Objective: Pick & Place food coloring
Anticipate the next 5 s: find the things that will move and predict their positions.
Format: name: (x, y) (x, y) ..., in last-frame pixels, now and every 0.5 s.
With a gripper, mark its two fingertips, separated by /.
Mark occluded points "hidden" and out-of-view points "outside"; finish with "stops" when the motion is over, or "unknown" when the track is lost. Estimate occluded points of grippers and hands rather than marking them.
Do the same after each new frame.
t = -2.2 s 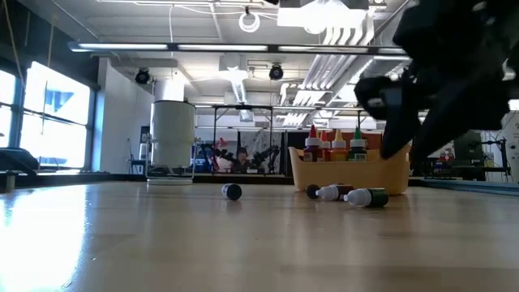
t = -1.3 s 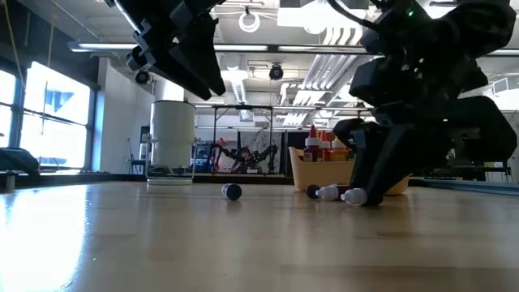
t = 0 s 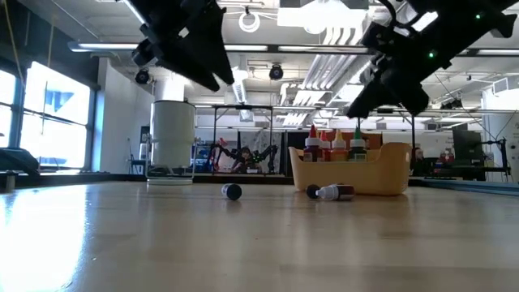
small green food coloring bottle: (357, 111) (359, 136) hidden hidden hidden hidden hidden hidden hidden hidden hidden
small red food coloring bottle: (336, 192) (336, 192) (336, 192) (336, 192) (335, 191) (334, 185) (358, 129) hidden hidden hidden hidden
robot's left gripper: (220, 88)/(233, 81) (227, 80)/(241, 73) (227, 80)/(241, 73) (228, 78)/(242, 71) (227, 79)/(241, 72) (227, 79)/(241, 72) (227, 79)/(241, 72) (228, 79)/(242, 71) (228, 82)/(243, 72) (217, 135)/(238, 125) (209, 189)/(233, 183)
robot's right gripper: (347, 117)/(347, 114) (353, 138)/(354, 136) (347, 124)/(343, 124) (353, 149)/(342, 148) (338, 202)/(329, 196) (334, 196)/(331, 193) (347, 124)/(346, 122) (378, 135)/(378, 132) (360, 137)/(357, 133) (353, 121)/(348, 119) (353, 121)/(349, 119)

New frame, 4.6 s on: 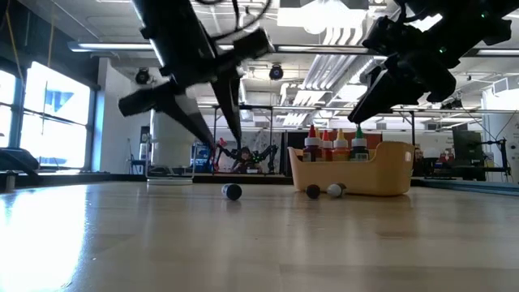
small blue food coloring bottle: (232, 191) (234, 191) (234, 191) (234, 191) (224, 191) (229, 187) (255, 177) (309, 144) (325, 135) (331, 138) hidden
robot's left gripper: (217, 148)/(239, 139) (213, 190)/(236, 184) (220, 188)/(243, 181) (219, 190)/(242, 184) (208, 200)/(229, 197) (210, 196)/(226, 195) (220, 193)/(229, 193) (321, 126)/(329, 121) (331, 138)/(337, 133) (327, 141)/(340, 133) (363, 96)/(372, 76)
robot's right gripper: (353, 121)/(348, 119) (353, 121)/(349, 119) (354, 122)/(349, 120) (355, 122)/(350, 121) (355, 122)/(350, 121) (355, 122)/(350, 121) (364, 103)/(356, 105) (389, 51)/(379, 58) (389, 57)/(380, 63) (389, 59)/(379, 65) (387, 70)/(377, 75)

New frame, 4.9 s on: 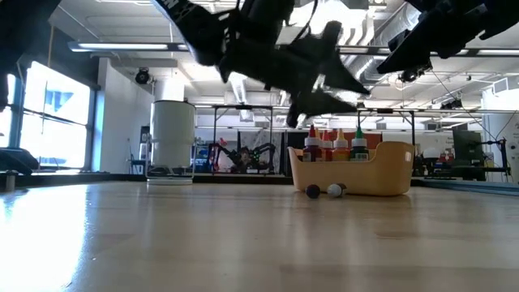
small teal food coloring bottle: (337, 190) (337, 190) (337, 190) (342, 190) (350, 190) (360, 190) (361, 190) (362, 190) (362, 190) (363, 185) (356, 150)
robot's left gripper: (356, 109)/(368, 94) (327, 55)/(338, 35) (273, 60)/(288, 52) stops
robot's right gripper: (388, 63)/(378, 69) (375, 103)/(360, 105) (348, 172)/(336, 167) (343, 191)/(328, 183) (349, 197)/(334, 190) (358, 192)/(344, 184) (352, 178)/(344, 170) (366, 192)/(355, 183) (365, 195)/(355, 188) (360, 192)/(357, 190) (356, 148)/(353, 146)

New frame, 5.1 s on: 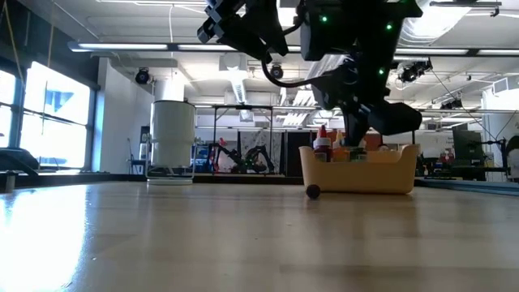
robot's left gripper: (271, 60)/(286, 53) (271, 60)/(286, 53) (271, 60)/(286, 53) (228, 48)/(243, 39) (205, 15)/(220, 7) (203, 16)/(218, 8) (203, 16)/(218, 8) (203, 16)/(218, 8) (204, 16)/(219, 7) (203, 16)/(218, 8) outside
robot's right gripper: (354, 143)/(351, 140) (361, 152)/(355, 146) (358, 151)/(345, 142) (323, 151)/(307, 144) (316, 180)/(300, 172) (323, 189)/(307, 184) (320, 202)/(309, 198) (333, 141)/(328, 137) (359, 118)/(356, 117) (367, 119)/(362, 117) (395, 19)/(392, 24)

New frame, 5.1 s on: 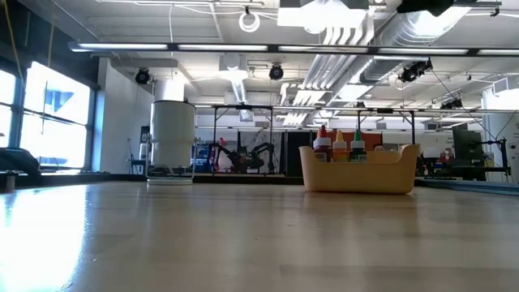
robot's left gripper: outside (142, 48)/(144, 38) (123, 61)/(119, 50) (119, 35)/(105, 25) (117, 59)/(101, 53) stops
robot's right gripper: (398, 5)/(394, 12) (406, 42)/(400, 50) (412, 61)/(405, 69) (409, 59)/(401, 68) (408, 71)/(400, 78) stops

